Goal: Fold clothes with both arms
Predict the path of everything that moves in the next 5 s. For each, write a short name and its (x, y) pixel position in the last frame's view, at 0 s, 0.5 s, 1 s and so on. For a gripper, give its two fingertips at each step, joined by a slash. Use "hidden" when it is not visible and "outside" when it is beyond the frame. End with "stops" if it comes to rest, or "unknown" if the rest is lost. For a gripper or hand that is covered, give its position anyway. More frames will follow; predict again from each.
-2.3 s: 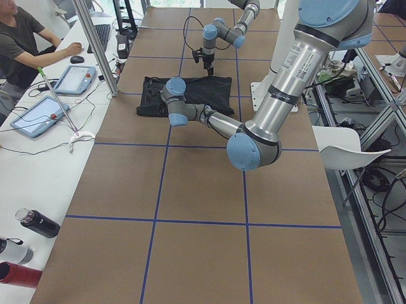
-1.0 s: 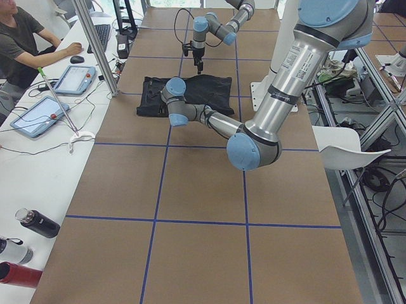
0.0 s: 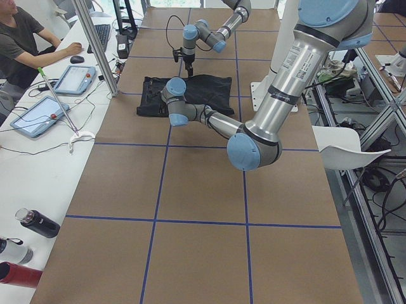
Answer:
robot's left gripper: (160, 112)/(162, 97) (160, 113)/(162, 97) (160, 113)/(162, 98) (160, 113)/(162, 98) (160, 113)/(162, 98) (160, 113)/(162, 98) (160, 113)/(162, 98) (160, 113)/(162, 98) (160, 112)/(162, 97) (160, 108)/(163, 93) (167, 108)/(169, 92)
robot's right gripper: (191, 78)/(188, 69) (187, 73)/(185, 65) (187, 70)/(184, 62) (190, 74)/(186, 67) (193, 78)/(190, 70) (195, 78)/(192, 70) (196, 77)/(193, 69) (195, 74)/(192, 66) (190, 71)/(187, 64) (184, 73)/(181, 65) (185, 71)/(184, 65)

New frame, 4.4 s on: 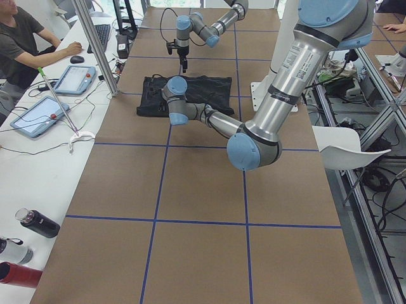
robot's left gripper: (160, 109)/(163, 94) (164, 107)/(167, 92) (178, 113)/(178, 97) (207, 115)/(205, 99) (222, 114)/(218, 100) (229, 112)/(225, 98) (232, 114)/(228, 100) (235, 114)/(231, 103) (232, 110)/(230, 106) (229, 112)/(227, 106) (228, 112)/(226, 106)
robot's right gripper: (185, 72)/(183, 65) (183, 73)/(182, 65) (192, 64)/(193, 58) (200, 57)/(201, 53) (203, 59)/(204, 55) stops

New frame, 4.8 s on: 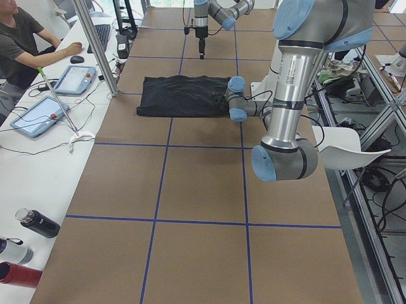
robot's right gripper: (203, 59)/(204, 55) (203, 59)/(204, 55) (204, 60)/(205, 56) (208, 66)/(210, 61) (214, 75)/(216, 69) (219, 78)/(221, 71) (224, 80)/(226, 73) (227, 82)/(229, 74) stops

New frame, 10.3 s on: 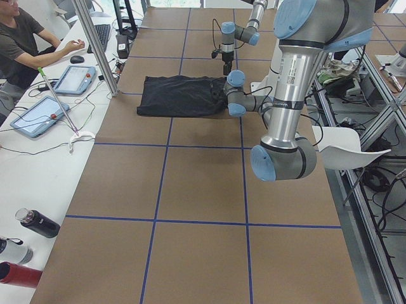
robot's right gripper: (228, 80)/(230, 75) (230, 81)/(232, 76) (230, 82)/(233, 76) (229, 83)/(232, 78) (228, 83)/(231, 78) (228, 83)/(231, 78) (229, 84)/(231, 79) (229, 83)/(231, 80) (230, 82)/(230, 82) (230, 82)/(230, 82) (235, 78)/(236, 78)

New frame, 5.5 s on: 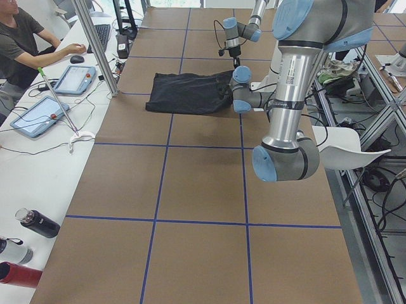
black shirt: (192, 92) (191, 92) (191, 92) (188, 92) (185, 91) (181, 91) (177, 91) (175, 91) (173, 92) stops
robot's left gripper: (233, 96)/(233, 96) (242, 93)/(242, 93) (232, 87)/(232, 87) (211, 85)/(211, 85) (193, 85)/(193, 85) (180, 86)/(180, 86) (166, 92)/(166, 92) (158, 91)/(158, 91) (153, 86)/(153, 86) (148, 88)/(147, 88) (146, 87)/(146, 87)
robot's right gripper: (241, 75)/(241, 75) (243, 74)/(243, 74) (234, 70)/(234, 70) (219, 66)/(219, 66) (202, 59)/(202, 59) (186, 57)/(186, 57) (179, 60)/(179, 60) (175, 61)/(175, 61) stops

